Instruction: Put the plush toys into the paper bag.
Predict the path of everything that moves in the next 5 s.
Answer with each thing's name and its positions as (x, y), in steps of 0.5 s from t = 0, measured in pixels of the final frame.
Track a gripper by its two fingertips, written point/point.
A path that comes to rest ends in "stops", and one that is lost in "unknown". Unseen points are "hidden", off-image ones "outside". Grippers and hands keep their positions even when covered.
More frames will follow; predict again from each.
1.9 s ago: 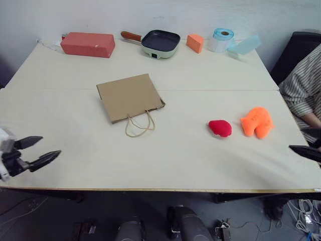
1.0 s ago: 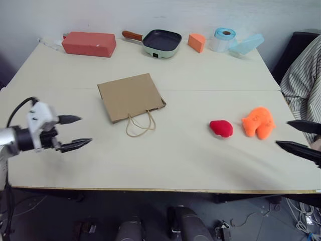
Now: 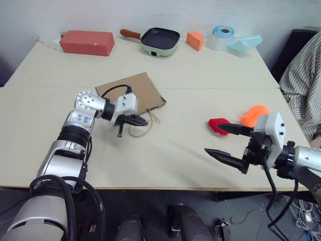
brown paper bag: (131, 97) (151, 113) (157, 125) (157, 132) (157, 135) (159, 133) (162, 133) (162, 133) (161, 132) (160, 131) (159, 130)
orange plush toy: (256, 119) (255, 119) (253, 118) (252, 117) (253, 117) (254, 118) (255, 118) (253, 118) (250, 117) (240, 97) (184, 136)
left gripper: (146, 121)/(148, 124) (169, 104)/(169, 107) (183, 96)/(184, 99) (195, 86)/(195, 89) (202, 89)/(202, 92) (200, 79)/(200, 81) (197, 86)/(197, 89) (191, 95)/(191, 98) (184, 94)/(184, 97) (178, 91)/(178, 94) (182, 88)/(182, 90)
right gripper: (216, 126)/(204, 149) (171, 126)/(169, 131) (160, 132)/(159, 134) (153, 133)/(153, 136) (154, 138)/(154, 141) (153, 139)/(153, 142) (177, 129)/(177, 132) (227, 112)/(227, 115) (246, 111)/(245, 115) (242, 90)/(242, 93) (179, 129)/(179, 132)

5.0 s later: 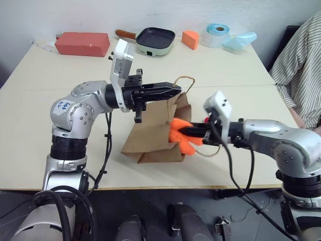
brown paper bag: (159, 130) (149, 126) (150, 126) (150, 124) (150, 120) (150, 116) (160, 121) (162, 120) (164, 118) (167, 114) (182, 99)
orange plush toy: (184, 136) (161, 124) (157, 126) (156, 123) (156, 118) (155, 114) (162, 123) (165, 122) (167, 120) (169, 118) (183, 105)
red plush toy: (216, 124) (216, 123) (214, 123) (197, 121) (177, 118) (156, 116) (162, 127) (166, 126) (168, 125) (167, 119) (175, 107)
left gripper: (182, 88)/(182, 90) (186, 90)/(186, 93) (180, 87)/(180, 90) (181, 84)/(181, 86) (185, 80)/(185, 83) (188, 77)/(188, 79) (183, 79)/(183, 82) (182, 74)/(182, 76) (182, 71)/(183, 74) (178, 68)/(178, 71) (171, 46)/(171, 48)
right gripper: (179, 129)/(179, 132) (154, 121)/(154, 124) (222, 118)/(208, 123) (210, 117)/(198, 122) (179, 116)/(172, 120) (147, 114)/(146, 119) (203, 130)/(195, 134) (200, 151)/(196, 153) (185, 145)/(184, 146) (206, 122)/(206, 124) (213, 66)/(213, 69)

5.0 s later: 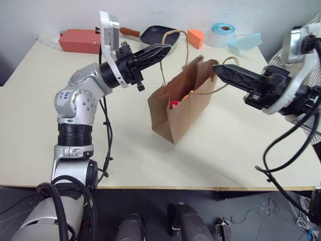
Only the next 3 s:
brown paper bag: (182, 99) (171, 102) (173, 103) (172, 102) (174, 102) (177, 117) (180, 132)
orange plush toy: (183, 105) (171, 106) (172, 108) (171, 109) (173, 109) (176, 125) (179, 141)
red plush toy: (175, 107) (164, 109) (165, 111) (165, 112) (166, 112) (169, 126) (171, 141)
left gripper: (171, 46)/(171, 48) (155, 60)/(163, 68) (131, 105)/(141, 122) (141, 100)/(155, 116) (152, 99)/(166, 111) (147, 108)/(154, 121) (142, 118)/(143, 131)
right gripper: (213, 66)/(213, 69) (198, 78)/(197, 81) (205, 123)/(201, 132) (182, 121)/(180, 125) (164, 117)/(164, 119) (208, 122)/(205, 136) (252, 127)/(246, 153)

